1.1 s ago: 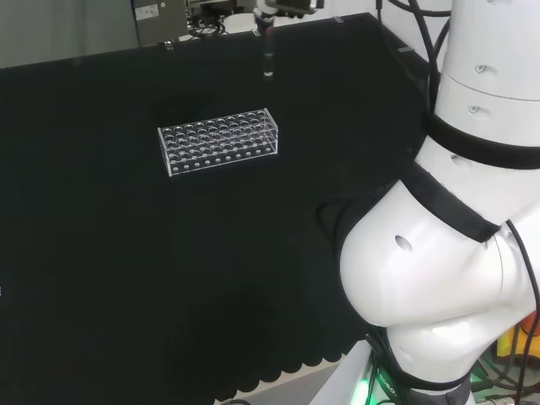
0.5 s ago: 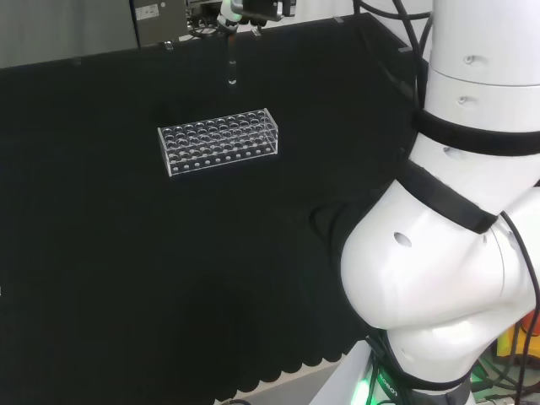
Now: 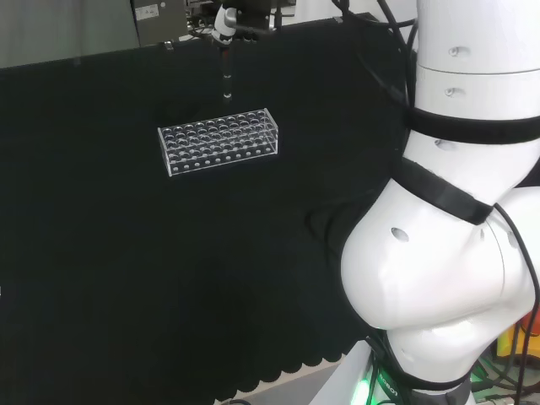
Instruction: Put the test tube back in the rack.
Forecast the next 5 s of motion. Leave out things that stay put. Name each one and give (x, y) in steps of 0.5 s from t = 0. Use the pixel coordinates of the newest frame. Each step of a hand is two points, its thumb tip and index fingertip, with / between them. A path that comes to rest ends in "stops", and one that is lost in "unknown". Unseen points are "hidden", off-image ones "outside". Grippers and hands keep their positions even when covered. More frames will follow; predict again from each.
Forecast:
clear glass test tube: (226, 70) (227, 79) (229, 85) (232, 89) (233, 92) (231, 90) (228, 87) (227, 87) (230, 90) stops
five-fingered robot hand: (224, 48)/(230, 45) (224, 61)/(231, 57) (226, 67)/(233, 63) (229, 73)/(235, 68) (230, 76)/(237, 72) (227, 74)/(234, 70) (225, 71)/(232, 67) (224, 71)/(231, 67) (226, 75)/(233, 71) stops

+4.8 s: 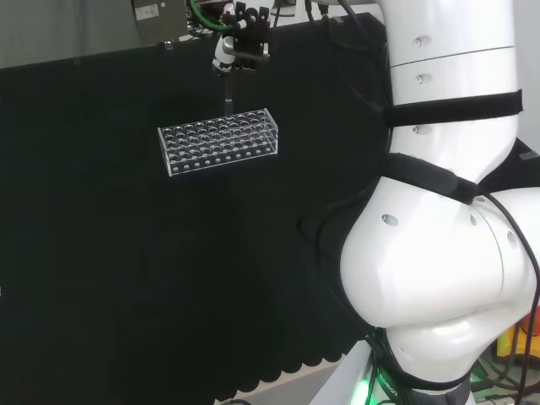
clear glass test tube: (228, 90) (229, 93) (231, 98) (232, 102) (232, 106) (232, 113) (230, 119) stops
five-fingered robot hand: (224, 75)/(231, 71) (225, 79)/(232, 74) (229, 83)/(235, 79) (229, 87)/(235, 83) (229, 91)/(235, 87) (228, 100)/(235, 96) (226, 108)/(234, 103) (227, 106)/(237, 100) (228, 86)/(240, 80) (228, 66)/(243, 61) (229, 50)/(246, 46)

